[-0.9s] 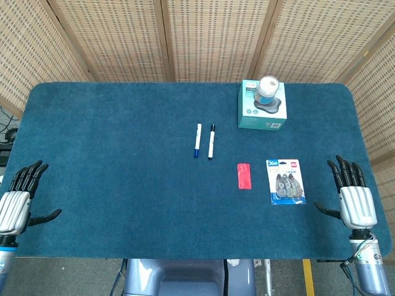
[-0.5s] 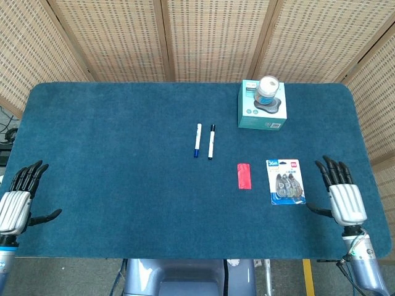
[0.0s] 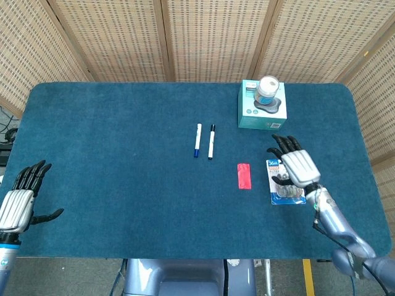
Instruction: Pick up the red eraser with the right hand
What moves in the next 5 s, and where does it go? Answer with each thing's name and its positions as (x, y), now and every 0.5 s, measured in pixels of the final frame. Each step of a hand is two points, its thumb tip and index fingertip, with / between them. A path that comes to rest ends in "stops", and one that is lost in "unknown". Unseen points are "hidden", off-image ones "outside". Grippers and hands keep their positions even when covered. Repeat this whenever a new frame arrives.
right robot hand: (273, 177)/(267, 150) (256, 163)/(251, 147) (249, 170)/(243, 156) (243, 171)/(239, 160) (244, 171)/(239, 161) (245, 173)/(240, 163) (246, 171)/(242, 163) stops

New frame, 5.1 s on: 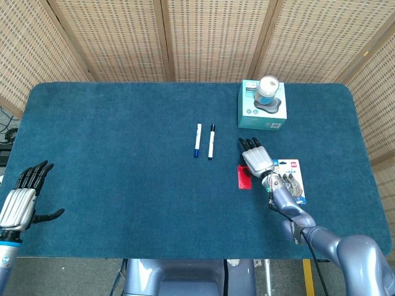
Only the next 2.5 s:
flat red eraser strip: (244, 176) (244, 176) (244, 182) (256, 202) (281, 173) (301, 149)
right robot hand: (244, 170)/(242, 163) (244, 169)/(242, 163) (242, 179)/(238, 172) (254, 202)/(249, 195) (281, 203)/(283, 175) (303, 203)/(310, 160)

